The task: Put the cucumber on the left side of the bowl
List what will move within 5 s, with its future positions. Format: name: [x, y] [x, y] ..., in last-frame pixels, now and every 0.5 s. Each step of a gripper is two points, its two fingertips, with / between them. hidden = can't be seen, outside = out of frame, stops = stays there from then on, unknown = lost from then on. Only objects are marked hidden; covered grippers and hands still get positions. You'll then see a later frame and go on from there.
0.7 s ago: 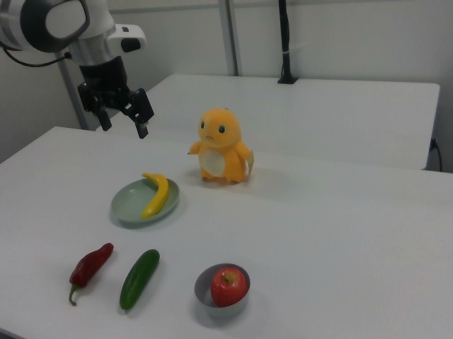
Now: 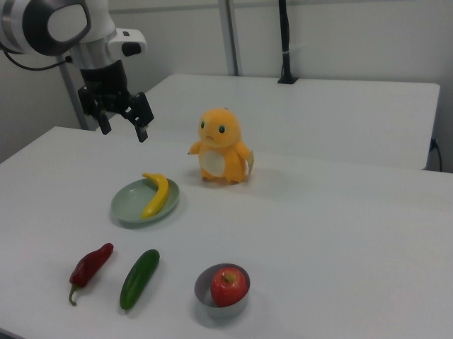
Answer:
green cucumber: [139, 279] [139, 279] [139, 279] [139, 279] [139, 279] [139, 279] [139, 276] [140, 247] [144, 216] [158, 210] [174, 227]
gripper: [143, 140]/[111, 134] [131, 173]/[94, 168] [128, 225]/[91, 219] [141, 253]/[106, 249] [150, 278]/[115, 275] [150, 286]/[123, 284] [146, 288]/[129, 286] [148, 263]/[130, 261] [149, 215]/[130, 213] [163, 217]/[144, 214] [184, 236]/[165, 233]

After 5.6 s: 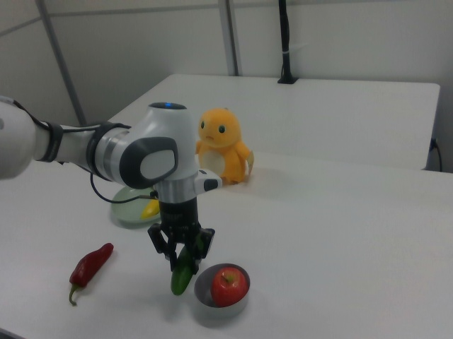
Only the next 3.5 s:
green cucumber: [188, 264] [189, 268] [190, 272] [190, 277] [190, 282] stops
gripper: [195, 273]/[177, 270] [197, 279]/[178, 276] [203, 277]/[172, 273] [203, 275]/[172, 271] [199, 216]/[161, 210] [164, 152]/[130, 143] [137, 137]/[106, 127] [154, 127]/[124, 119]

